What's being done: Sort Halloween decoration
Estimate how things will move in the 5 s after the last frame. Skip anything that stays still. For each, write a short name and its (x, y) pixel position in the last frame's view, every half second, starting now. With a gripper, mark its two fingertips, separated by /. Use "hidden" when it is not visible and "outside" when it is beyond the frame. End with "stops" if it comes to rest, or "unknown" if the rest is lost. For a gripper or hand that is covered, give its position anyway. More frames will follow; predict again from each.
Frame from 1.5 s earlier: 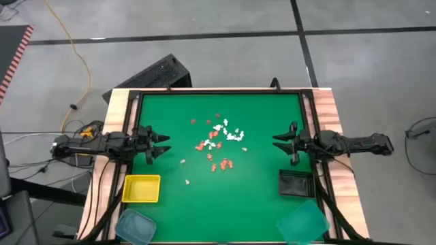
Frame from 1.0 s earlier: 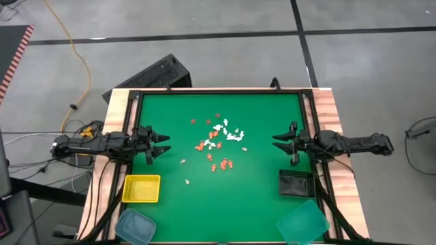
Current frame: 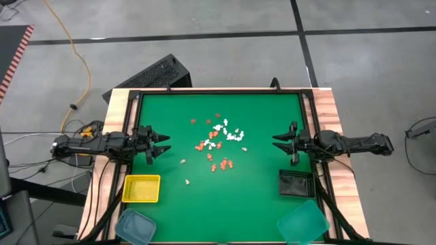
robot's left gripper: (170, 139)/(171, 147) (171, 139)/(171, 147) (171, 140)/(171, 145) (169, 134)/(170, 137) (161, 120)/(158, 124) (158, 120)/(161, 125) (156, 123)/(160, 129) stops
robot's right gripper: (270, 144)/(270, 138) (270, 143)/(270, 137) (270, 143)/(270, 138) (272, 136)/(271, 133) (283, 118)/(283, 113) (254, 139)/(257, 133) (243, 156)/(245, 146) (242, 152)/(245, 145) (245, 150)/(245, 149) (247, 150)/(247, 149) (263, 175)/(263, 175)

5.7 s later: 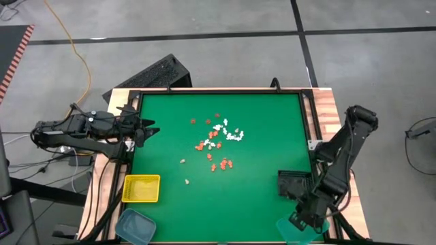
robot's right gripper: (301, 218)/(301, 217) (300, 225)/(302, 222) (298, 229)/(301, 224) (268, 208)/(270, 202) (245, 150)/(246, 144) (234, 123)/(236, 117) (236, 129)/(236, 123) (237, 133)/(237, 127) stops

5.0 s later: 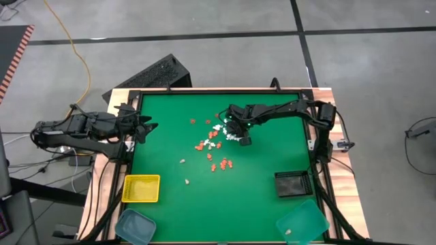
robot's right gripper: (237, 134)/(236, 128) (237, 133)/(236, 130) (237, 129)/(237, 128) (231, 124)/(231, 124) (231, 152)/(231, 151) (254, 199)/(254, 198) (291, 233)/(291, 232) (300, 233)/(300, 233) (293, 229)/(293, 229) (293, 229)/(295, 227) (281, 225)/(284, 222)

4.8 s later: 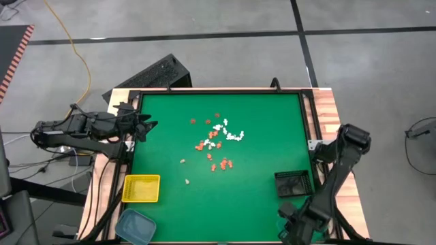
robot's right gripper: (288, 232)/(291, 228) (257, 187)/(259, 185) (224, 149)/(225, 146) (213, 146)/(215, 143) (209, 149)/(212, 146) (208, 147)/(212, 145) (205, 148)/(212, 144) (206, 152)/(212, 148) (204, 150)/(211, 146) (203, 155)/(210, 151) (205, 147)/(208, 140)

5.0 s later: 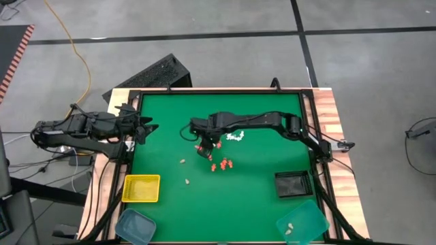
robot's right gripper: (205, 147)/(208, 140) (207, 155)/(208, 147) (204, 150)/(206, 142) (204, 147)/(206, 140) (206, 148)/(208, 140) (205, 151)/(207, 143) (204, 152)/(206, 145) (204, 152)/(205, 147) (205, 151)/(206, 149) (203, 148)/(203, 147) (212, 154)/(212, 152)

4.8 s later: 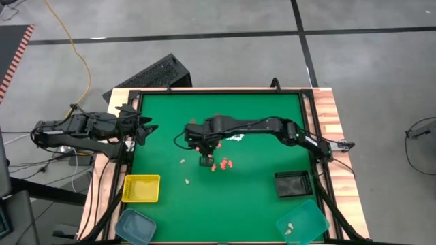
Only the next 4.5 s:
robot's right gripper: (204, 152)/(204, 150) (223, 160)/(223, 157) (230, 168)/(230, 166) (271, 186)/(272, 184) (294, 216)/(296, 215) (299, 226)/(302, 224) (294, 229)/(300, 222) (255, 191)/(258, 185) (209, 161)/(210, 155) (184, 165)/(184, 159)

